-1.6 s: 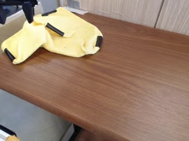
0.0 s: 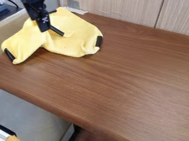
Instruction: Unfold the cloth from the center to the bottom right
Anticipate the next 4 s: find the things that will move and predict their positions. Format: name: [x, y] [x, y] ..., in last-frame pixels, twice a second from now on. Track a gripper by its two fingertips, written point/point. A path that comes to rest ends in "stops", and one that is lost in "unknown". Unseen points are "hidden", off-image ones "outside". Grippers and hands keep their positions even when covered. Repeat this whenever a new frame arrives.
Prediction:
yellow cloth with black tabs: [55, 36] [55, 36] [55, 36] [55, 36] [54, 36] [52, 35] [52, 36] [52, 40] [49, 51]
black robot gripper: [45, 31]/[36, 20] [54, 32]/[47, 21] [56, 33]/[52, 25] [55, 31]/[53, 28] [55, 27]/[54, 25] [50, 20]/[49, 17] [36, 36]/[35, 33] [24, 58]/[22, 53] [29, 73]/[27, 61]

